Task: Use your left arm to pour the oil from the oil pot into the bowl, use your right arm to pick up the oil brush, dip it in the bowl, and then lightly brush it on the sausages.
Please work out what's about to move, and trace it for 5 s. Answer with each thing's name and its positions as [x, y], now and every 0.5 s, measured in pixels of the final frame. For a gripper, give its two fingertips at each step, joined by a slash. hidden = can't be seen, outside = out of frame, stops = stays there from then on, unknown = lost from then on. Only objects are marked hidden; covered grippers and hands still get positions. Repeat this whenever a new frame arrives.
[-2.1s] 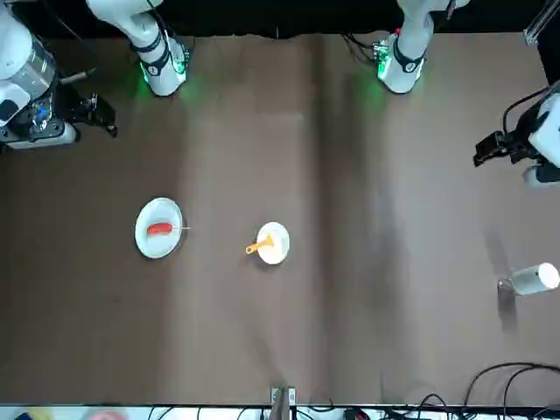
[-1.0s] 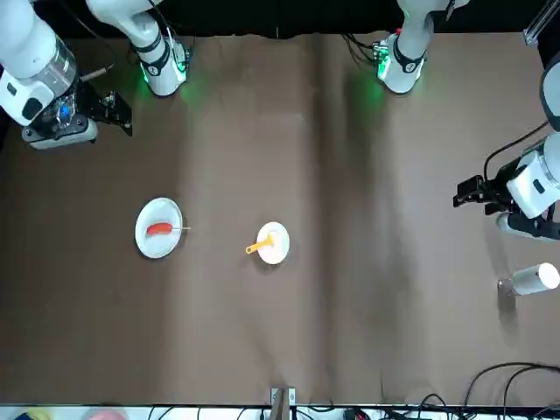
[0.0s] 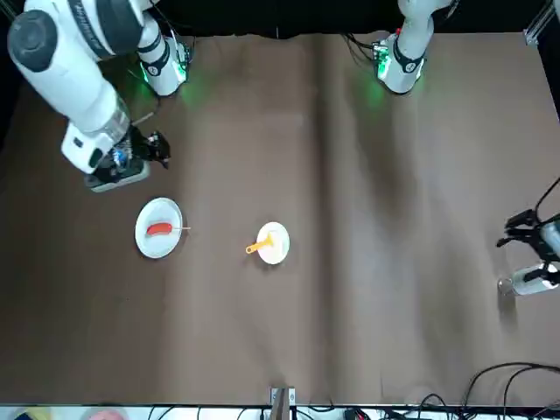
white oil cup with clear base: [530, 280] [530, 280] [530, 280] [530, 280] [530, 280] [530, 280] [530, 280] [530, 280] [531, 280] [534, 283] [536, 292]
left gripper: [167, 168]/[165, 162] [187, 184]/[186, 177] [207, 200]/[206, 192] [226, 214]/[225, 207] [224, 218]/[223, 210] [224, 225]/[222, 218] [228, 230]/[227, 223] [231, 234]/[231, 227] [232, 241]/[232, 234] [231, 247]/[231, 240] [231, 250]/[231, 243]
right gripper: [497, 245]/[524, 279] [515, 246]/[536, 277] [532, 246]/[549, 275] [547, 247]/[558, 273] [534, 251]/[558, 276] [533, 253]/[558, 278] [530, 255]/[558, 280] [524, 259]/[557, 284] [517, 267]/[552, 290] [517, 277]/[549, 294] [520, 288]/[550, 302]

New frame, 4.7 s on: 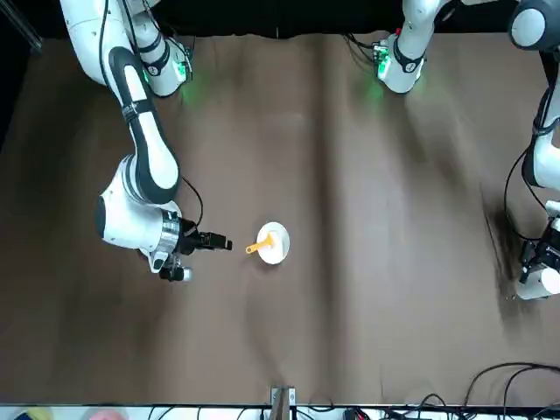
white oil cup with clear base: [536, 285] [535, 298] [510, 306] [453, 297] [387, 271] [344, 250] [330, 243] [315, 236] [310, 235] stops
left gripper: [231, 249]/[231, 242] [232, 251]/[232, 244] [232, 252]/[232, 245] [232, 252]/[232, 245] [232, 253]/[232, 246] [233, 255]/[233, 249] [238, 255]/[238, 249] [243, 255]/[242, 249] [247, 254]/[246, 248] [251, 253]/[249, 247] [253, 254]/[251, 248]
right gripper: [521, 282]/[550, 295] [519, 293]/[549, 309] [493, 300]/[525, 318] [438, 288]/[465, 310] [377, 261]/[395, 284] [337, 240]/[351, 264] [325, 233]/[334, 256] [314, 226]/[318, 248] [310, 224]/[310, 247] [310, 225]/[307, 248] [309, 225]/[305, 247]

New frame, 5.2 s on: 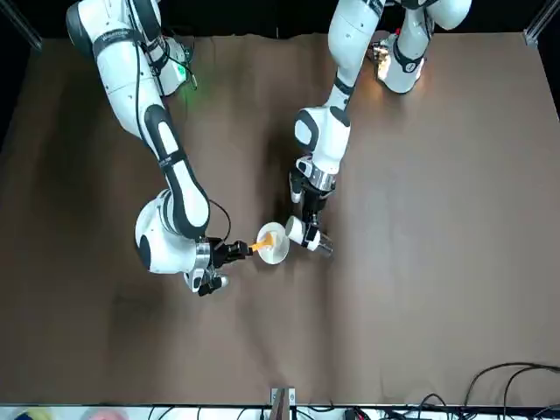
white oil cup with clear base: [307, 235] [307, 235] [307, 236] [319, 250] [331, 263] [351, 279] [377, 284] [400, 274] [433, 259] [447, 253] [446, 251]
right gripper: [309, 225]/[304, 247] [309, 225]/[305, 247] [309, 226]/[305, 249] [318, 239]/[322, 262] [327, 253]/[339, 276] [345, 266]/[361, 290] [371, 271]/[385, 298] [393, 260]/[405, 290] [424, 246]/[437, 275] [439, 240]/[451, 268] [439, 238]/[451, 266]

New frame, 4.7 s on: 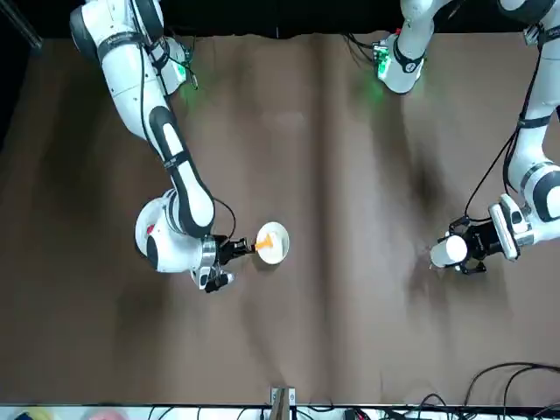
white oil cup with clear base: [447, 253] [445, 249] [454, 250] [465, 250] [473, 249] stops
orange oil brush: [264, 243] [265, 243] [267, 239] [251, 235] [204, 234] [172, 235] [160, 234] [153, 234] [142, 238] [142, 240] [152, 239]
left gripper: [256, 251]/[255, 245] [257, 250]/[256, 244] [258, 246]/[257, 240] [241, 243]/[240, 237] [193, 243]/[193, 237] [165, 245]/[165, 238] [154, 243]/[154, 237] [148, 243]/[147, 237] [136, 248]/[135, 241] [138, 250]/[136, 243] [151, 249]/[148, 242]
right gripper: [440, 240]/[452, 268] [438, 236]/[450, 264] [447, 238]/[458, 264] [456, 239]/[470, 265] [464, 238]/[479, 263] [462, 237]/[476, 262] [463, 235]/[484, 265] [487, 227]/[511, 261] [506, 215]/[527, 252] [479, 217]/[496, 246] [431, 228]/[441, 240]

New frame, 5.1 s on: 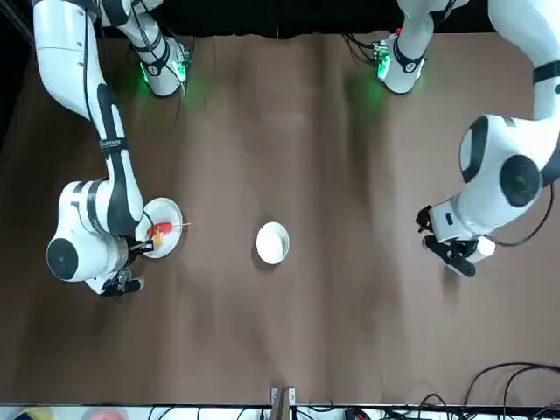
orange oil brush: [155, 239] [164, 228] [165, 221] [153, 227] [142, 240] [162, 244] [204, 243] [246, 243] [258, 243] [262, 245] [263, 245]
left gripper: [154, 249]/[151, 241] [164, 238]/[161, 232] [163, 232]/[160, 226] [148, 236]/[145, 230] [138, 246]/[136, 240] [157, 250]/[155, 244] [195, 250]/[194, 244] [233, 249]/[233, 244] [245, 250]/[245, 245] [251, 250]/[250, 245] [252, 250]/[251, 245]
right gripper: [418, 231]/[426, 238] [430, 194]/[435, 195] [437, 173]/[441, 169] [439, 175]/[442, 171] [440, 182]/[444, 178] [442, 186]/[445, 183] [443, 189]/[447, 186] [445, 191]/[449, 188] [447, 192]/[451, 189] stops

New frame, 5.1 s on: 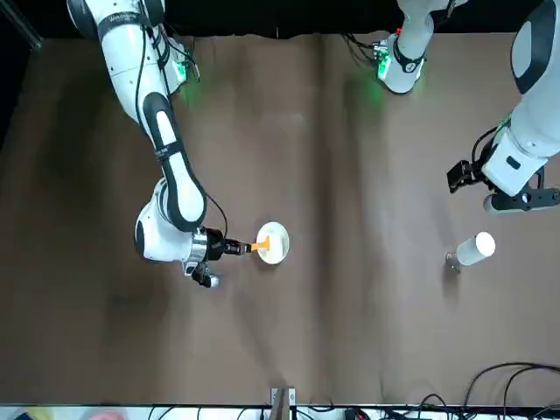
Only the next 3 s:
left gripper: [252, 250]/[251, 245] [254, 254]/[254, 247] [228, 247]/[227, 241] [200, 240]/[199, 233] [173, 218]/[172, 211] [146, 192]/[146, 185] [120, 166]/[119, 158]

